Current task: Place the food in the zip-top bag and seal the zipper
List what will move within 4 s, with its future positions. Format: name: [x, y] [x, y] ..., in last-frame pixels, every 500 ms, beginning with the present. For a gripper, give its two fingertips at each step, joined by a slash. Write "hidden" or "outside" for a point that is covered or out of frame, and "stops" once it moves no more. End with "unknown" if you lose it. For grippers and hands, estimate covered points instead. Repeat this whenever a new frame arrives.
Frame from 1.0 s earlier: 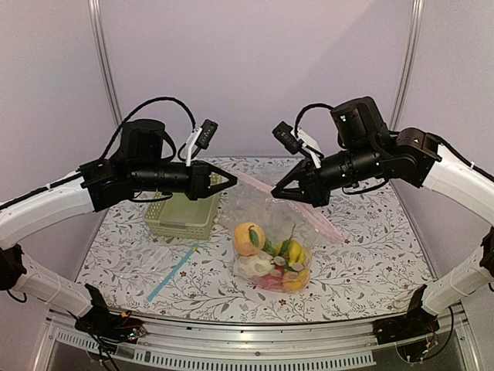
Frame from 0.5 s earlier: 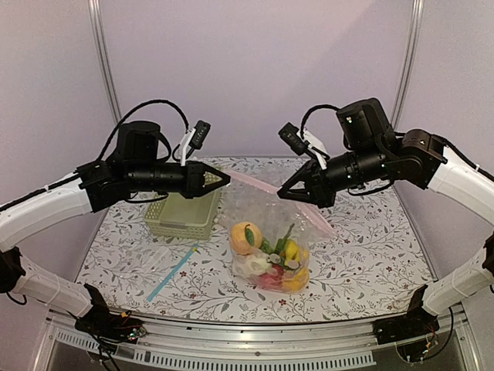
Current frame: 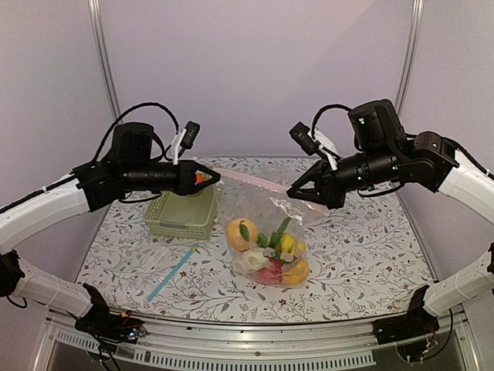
clear zip-top bag of toy food: [266, 228] [257, 224] [256, 223] [255, 223] [252, 221] [254, 218] [259, 212] stops
robot's left gripper: [217, 176]/[217, 176] [207, 175]/[207, 175] [202, 176]/[202, 176] [203, 177]/[203, 177] [201, 176]/[201, 176] [197, 177]/[204, 177] [165, 169]/[185, 166] [98, 193]/[118, 177] [94, 203]/[118, 193]
robot's right gripper: [290, 193]/[290, 192] [295, 193]/[296, 191] [300, 190]/[301, 189] [303, 190]/[304, 189] [305, 192]/[313, 182] [311, 180]/[325, 173] [330, 175]/[355, 176] [385, 178]/[408, 192] [396, 193]/[419, 204]

